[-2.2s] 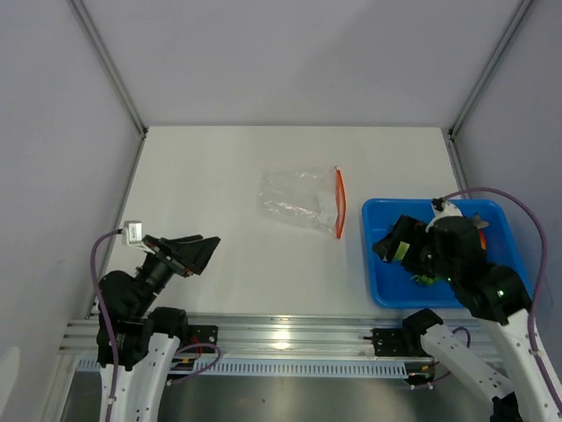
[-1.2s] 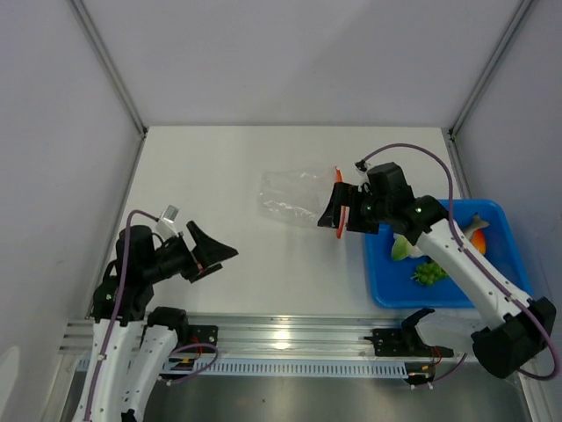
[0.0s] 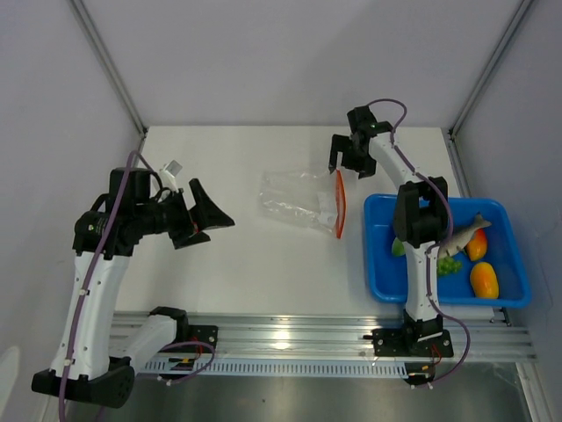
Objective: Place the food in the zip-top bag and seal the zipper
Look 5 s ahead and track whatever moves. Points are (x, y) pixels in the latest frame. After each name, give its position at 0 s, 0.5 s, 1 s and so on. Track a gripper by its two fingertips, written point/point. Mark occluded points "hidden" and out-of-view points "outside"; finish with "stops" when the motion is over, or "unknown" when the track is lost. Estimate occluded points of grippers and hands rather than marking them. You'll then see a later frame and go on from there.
clear zip-top bag with orange zipper: (303, 200) (303, 200) (303, 200) (301, 201) (297, 203) (284, 205) (269, 208) (263, 212) (255, 220) stops
robot's left gripper: (211, 237)/(233, 222) (215, 232)/(236, 216) (220, 231)/(240, 215) (222, 230)/(242, 214) (222, 231)/(242, 214) (224, 235)/(245, 219) (235, 226)/(263, 217) (244, 219)/(274, 216) (260, 218)/(288, 217) (268, 219)/(288, 219) (279, 218)/(279, 218)
robot's right gripper: (332, 173)/(359, 177) (325, 175)/(346, 181) (321, 181)/(338, 187) (330, 180)/(349, 186) (323, 183)/(334, 188) (321, 192)/(322, 193) (295, 186)/(295, 186) (284, 179)/(284, 179) (284, 189)/(284, 189) (283, 192)/(283, 192) (287, 192)/(288, 194)

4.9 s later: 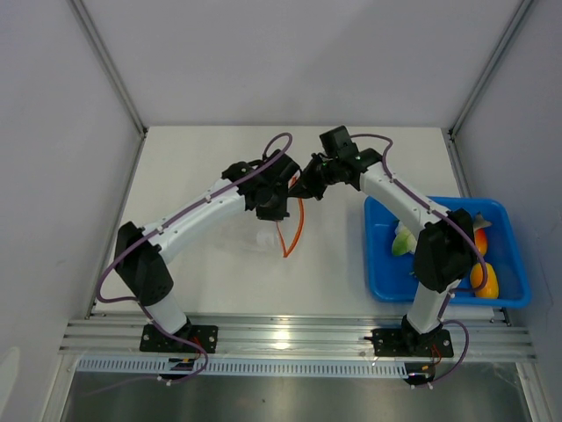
clear zip-top bag with orange zipper: (257, 220) (261, 214) (268, 208) (269, 211) (264, 215) (262, 217) (262, 217) (262, 218) (261, 221) (260, 228) (262, 228)
gray toy fish: (459, 239) (459, 239) (459, 239) (459, 239) (459, 239) (459, 239) (459, 239) (458, 237) (461, 241) (448, 220) (375, 186)
robot's left gripper: (279, 219)/(279, 219) (280, 213)/(280, 213) (281, 210)/(281, 210) (276, 215)/(276, 215) (270, 219)/(270, 219) (263, 221)/(263, 221) (264, 222)/(264, 222) (265, 224)/(265, 224) (263, 228)/(263, 228) (262, 233)/(262, 233) (266, 235)/(266, 235)
robot's right gripper: (286, 195)/(286, 195) (298, 180)/(316, 192) (378, 179)/(398, 202) (431, 192)/(453, 218) (450, 235)/(469, 259) (455, 233)/(470, 252) (441, 236)/(455, 255) (441, 241)/(444, 246) (447, 245)/(451, 251) (443, 214)/(450, 221) (365, 196)/(374, 202)

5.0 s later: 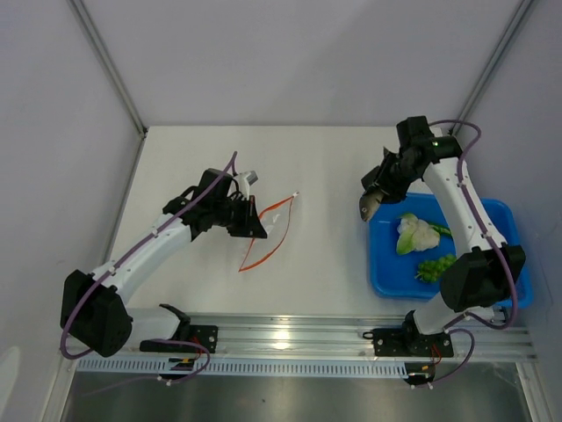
clear zip-top bag with orange zipper: (262, 229) (256, 222) (247, 212) (241, 207) (242, 211) (246, 218) (256, 222) (268, 225) (275, 221) (283, 220) (285, 221)
gray toy fish: (377, 186) (334, 185) (302, 204) (290, 220) (287, 226) (292, 226) (298, 226) (304, 224) (306, 217) (309, 216) (306, 220)
robot's left gripper: (266, 235)/(266, 235) (262, 229)/(262, 229) (254, 206)/(254, 206) (251, 209)/(251, 209) (255, 211)/(255, 211) (263, 219)/(263, 219) (278, 229)/(278, 229) (287, 230)/(287, 230) (299, 224)/(299, 224) (304, 221)/(304, 221) (305, 217)/(305, 217)
robot's right gripper: (368, 196)/(377, 202) (313, 198)/(323, 201) (296, 220)/(307, 219) (288, 235)/(299, 233) (282, 245)/(293, 243) (291, 237)/(302, 236) (299, 248)/(310, 247) (300, 235)/(310, 236) (298, 224)/(308, 227) (298, 216)/(316, 222) (300, 204)/(323, 211)

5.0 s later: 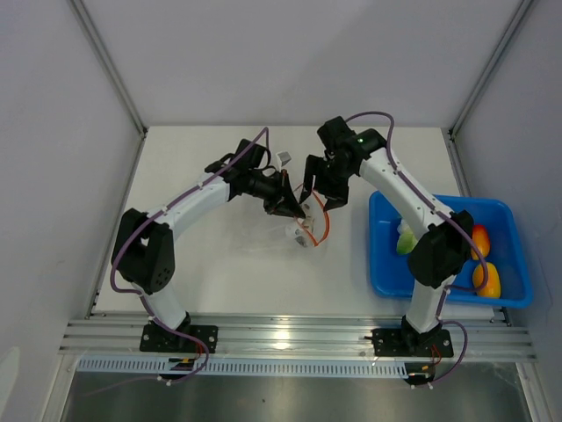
gray toy fish: (306, 221) (305, 219) (303, 220) (294, 231) (295, 233) (295, 233) (295, 236) stops
white cauliflower with green leaves: (417, 235) (417, 235) (417, 235) (417, 235) (417, 235) (417, 235) (417, 235) (417, 235) (416, 235) (413, 231) (401, 216)
robot's left gripper: (305, 216)/(305, 216) (305, 214)/(305, 214) (303, 215)/(303, 215) (293, 213)/(293, 213) (290, 212)/(290, 212) (289, 213)/(289, 213) (287, 217)/(287, 217) (287, 218)/(287, 218) (283, 218)/(283, 218) stops
robot's right gripper: (302, 203)/(324, 209) (321, 223)/(335, 229) (321, 219)/(321, 219) (309, 202)/(309, 202) (306, 199)/(322, 201) (348, 179)/(376, 194) (392, 220)/(424, 233) (397, 234)/(428, 237) (399, 237)/(426, 236) (412, 239)/(415, 239) (397, 213)/(403, 215)

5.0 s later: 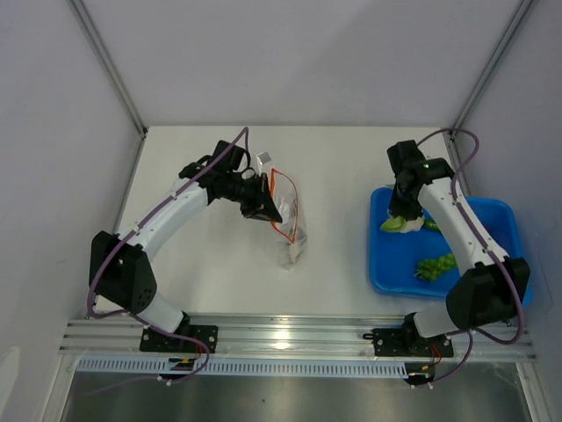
clear zip-top bag with orange zipper: (289, 221) (290, 220) (289, 220) (289, 218) (290, 216) (292, 216) (291, 218) (288, 222) (284, 226) (274, 233) (267, 238)
gray toy fish: (292, 239) (293, 239) (293, 239) (292, 239) (292, 239) (292, 240) (289, 241) (283, 244) (274, 247) (264, 250) (258, 253)
white cauliflower with green leaves: (403, 217) (327, 168) (290, 169) (291, 183) (293, 190) (296, 196) (296, 202) (296, 207) (294, 212) (289, 215) (284, 217)
robot's right gripper: (399, 217)/(405, 218) (327, 171)/(332, 173) (282, 175)/(286, 178) (294, 197)/(298, 200) (292, 200)/(298, 203) (292, 203)/(304, 208) (285, 202)/(309, 209) (312, 205)/(333, 212) (319, 220)/(334, 225) (305, 224)/(317, 229) (299, 230)/(310, 237)

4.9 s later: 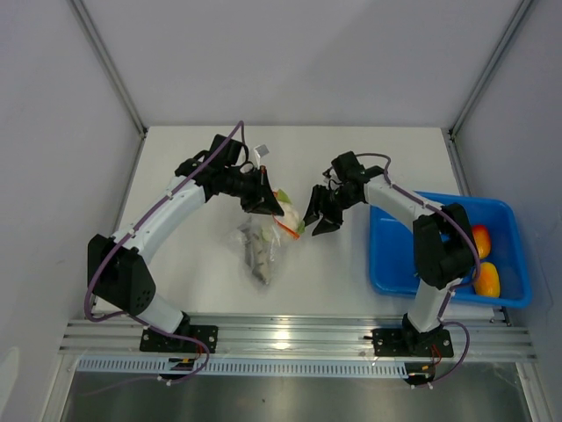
clear zip-top bag with orange zipper: (267, 237) (266, 239) (264, 241) (280, 227) (278, 230) (276, 233) (274, 235) (286, 223) (300, 210) (302, 212) (297, 217)
gray toy fish: (257, 252) (259, 255) (261, 257) (274, 248) (275, 248) (275, 250) (274, 252) (283, 249) (307, 240) (312, 242) (308, 249)
white cauliflower with green leaves: (285, 216) (280, 220) (275, 224) (283, 208) (281, 213) (281, 217) (280, 220) (287, 209) (297, 203) (299, 207) (293, 213)
robot's left gripper: (283, 213)/(283, 213) (283, 214)/(283, 214) (283, 211)/(283, 211) (285, 204)/(285, 204) (286, 203)/(286, 203) (288, 205)/(288, 205) (288, 208)/(288, 208) (286, 208)/(286, 208) (285, 204)/(285, 204) (285, 217)/(285, 217) (276, 220)/(276, 220)
robot's right gripper: (301, 228)/(312, 234) (299, 229)/(309, 235) (283, 221)/(292, 224) (292, 222)/(303, 225) (299, 218)/(312, 222) (304, 218)/(316, 223) (295, 219)/(300, 222) (304, 207)/(304, 207) (318, 181)/(318, 181) (319, 197)/(319, 197) (319, 196)/(319, 196)

